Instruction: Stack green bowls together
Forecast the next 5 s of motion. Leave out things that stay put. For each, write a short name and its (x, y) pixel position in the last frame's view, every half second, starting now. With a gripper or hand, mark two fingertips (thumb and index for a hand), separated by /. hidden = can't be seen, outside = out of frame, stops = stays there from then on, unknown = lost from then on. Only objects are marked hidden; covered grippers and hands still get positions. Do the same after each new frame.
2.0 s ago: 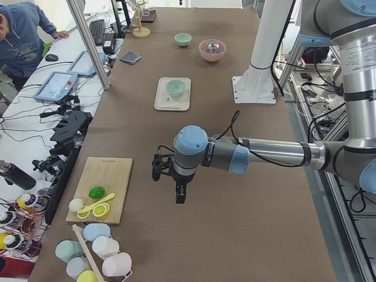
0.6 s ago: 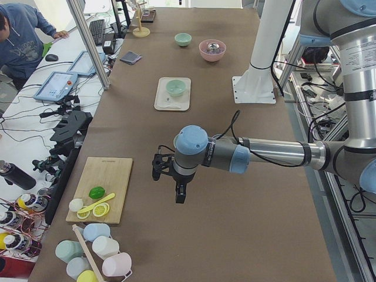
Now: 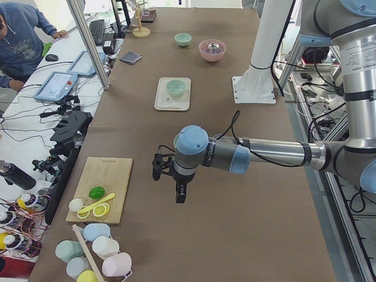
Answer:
reacher stick with green handle: (66, 34) (66, 34) (66, 34) (65, 34) (62, 32) (48, 27) (44, 27) (47, 31) (50, 35) (55, 40) (60, 43)
right gripper: (180, 203)/(181, 198) (179, 201)/(179, 196) (173, 186)/(173, 181) (167, 170)/(168, 165) (167, 161)/(168, 157) (168, 157)/(169, 153) (169, 156)/(170, 152) (171, 157)/(171, 153) (173, 157)/(173, 153) (176, 155)/(177, 151) (180, 154)/(181, 149)
left gripper: outside outside outside (176, 20)/(176, 18) (177, 29)/(177, 27) (179, 33)/(179, 30) (180, 34)/(180, 32) (181, 35)/(181, 33) (181, 35)/(181, 34) (181, 36)/(181, 35) (178, 37)/(178, 36)
human hand on the left: (23, 83)/(24, 88) outside outside (41, 56)/(44, 58) (43, 44)/(47, 47) (38, 46)/(41, 50) (36, 49)/(40, 53) (38, 53)/(42, 56) (41, 57)/(45, 60) (45, 60)/(49, 63) (47, 61)/(51, 64)
human hand on the right: (60, 35)/(65, 37) (59, 35)/(64, 36) (58, 36)/(63, 37) (58, 36)/(62, 38) (55, 33)/(58, 36) (45, 27)/(48, 30) (42, 26)/(45, 31) (44, 30)/(46, 34) (46, 34)/(49, 38) (51, 38)/(55, 42) (56, 41)/(59, 45)

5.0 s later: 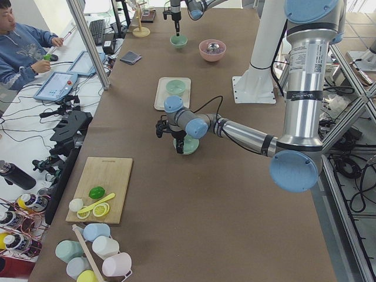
light green bowl: (179, 41) (171, 44) (170, 50) (170, 55) (171, 60) (172, 65) (173, 71) (174, 77) (175, 82) (175, 84) (176, 86)
light green bowl: (186, 143) (186, 143) (186, 143) (185, 137) (183, 127) (182, 118) (181, 112) (179, 108) (178, 103) (178, 102) (176, 98)
right gripper: (180, 153)/(180, 149) (182, 156)/(182, 152) (183, 157)/(183, 153) (182, 150)/(182, 147) (181, 141)/(181, 138) (180, 131)/(180, 129) (179, 125)/(179, 122) (178, 120)/(178, 117) (177, 115)/(177, 113) (177, 114)/(177, 112) (176, 110)/(176, 108)
left gripper: (178, 37)/(178, 36) (171, 40)/(171, 38) (171, 45)/(171, 44) (172, 50)/(172, 49) (173, 55)/(173, 54) (174, 60)/(174, 59) (175, 65)/(175, 64) (175, 71)/(175, 70) (176, 76)/(176, 75) (176, 78)/(176, 76) (175, 75)/(175, 72)
human hand on the left: (48, 61)/(51, 65) (42, 57)/(46, 60) (36, 49)/(40, 53) (37, 47)/(41, 51) (41, 48)/(46, 51) (45, 48)/(50, 51) (48, 49)/(53, 51) (51, 50)/(56, 52) stops
human hand on the right: (56, 41)/(59, 45) (57, 42)/(61, 46) (50, 32)/(54, 36) (50, 33)/(53, 37) (51, 38)/(55, 42) (53, 43)/(57, 47) (54, 45)/(58, 49) stops

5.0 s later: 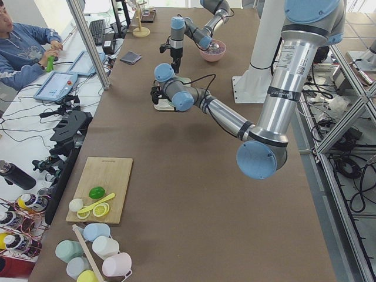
light green bowl: (176, 99) (175, 91) (174, 83) (173, 77) (174, 80) (175, 81) (175, 83) (175, 84) hidden hidden (175, 84)
right gripper: (176, 111)/(176, 109) (176, 102)/(176, 100) (176, 92)/(176, 90) (176, 85)/(176, 83) (177, 87)/(177, 85) (177, 89)/(177, 86) (176, 90)/(176, 87) (176, 92)/(176, 87) (174, 108)/(175, 104) (173, 127)/(174, 123) (175, 158)/(176, 154)
left gripper: (176, 76)/(176, 73) (172, 64)/(172, 61) (168, 51)/(168, 49) (164, 41)/(164, 39) (164, 40)/(164, 37) (165, 37)/(165, 34) (166, 33)/(166, 31) (167, 30)/(167, 27) (170, 23)/(170, 21) (174, 17)/(174, 15) (179, 11)/(179, 9)
human hand on the left: (53, 51)/(58, 53) (53, 51)/(58, 53) (53, 51)/(58, 53) (53, 51)/(58, 53) (53, 51)/(58, 53) (53, 51)/(58, 53) (53, 51)/(58, 53) (53, 51)/(58, 53) (34, 42)/(36, 42) (13, 32)/(11, 29) (7, 29)/(3, 27)

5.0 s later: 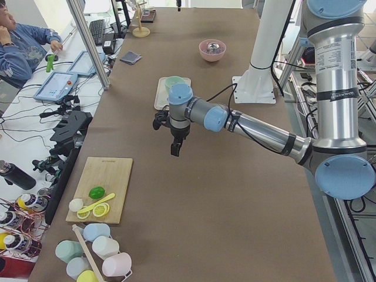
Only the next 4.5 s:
right gripper: (175, 156)/(176, 153) (176, 180)/(177, 176) (177, 199)/(179, 194) (181, 204)/(182, 199) (184, 210)/(185, 204) stops
human hand on the left: (7, 29)/(3, 26) (7, 30)/(3, 27) (10, 31)/(7, 29) (19, 31)/(20, 31) (29, 31)/(33, 33) (39, 40)/(43, 43) (49, 52)/(53, 55) (51, 56)/(55, 59) stops

